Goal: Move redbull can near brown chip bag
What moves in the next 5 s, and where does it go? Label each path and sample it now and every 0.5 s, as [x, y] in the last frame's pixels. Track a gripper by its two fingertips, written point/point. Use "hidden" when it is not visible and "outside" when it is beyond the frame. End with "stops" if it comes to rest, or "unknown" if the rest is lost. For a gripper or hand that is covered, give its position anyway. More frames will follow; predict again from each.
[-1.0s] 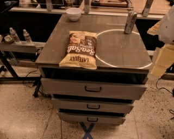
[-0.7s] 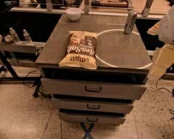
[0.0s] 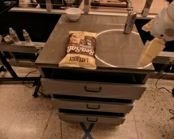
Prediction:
silver Red Bull can: [130, 22] [130, 22] [130, 22] [130, 22] [130, 22] [130, 22] [130, 22] [130, 22] [130, 21] [129, 17] [129, 17]
robot gripper: [142, 65]/[139, 61] [135, 49]/[134, 46] [134, 40]/[133, 37] [133, 37]/[133, 34] [132, 34]/[132, 30] [128, 32]/[130, 26] [122, 29]/[126, 21] [121, 25]/[127, 17] [125, 20]/[128, 17] [123, 17]/[126, 13] [123, 17]/[126, 13]

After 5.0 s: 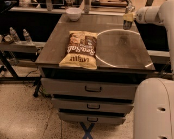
silver Red Bull can: [129, 17] [125, 14] [120, 10] [122, 13] [120, 19] [117, 27] [112, 33] [107, 36] [104, 37] [102, 37] [102, 38]
robot gripper: [123, 17]/[126, 13] [119, 14]/[122, 10] [115, 9]/[118, 5] [116, 12]/[119, 8] [115, 19]/[118, 14] [112, 26]/[115, 22] [107, 32]/[110, 27] [102, 36]/[105, 31] [98, 38]/[100, 32] [94, 41]/[98, 32] [92, 45]/[97, 30]

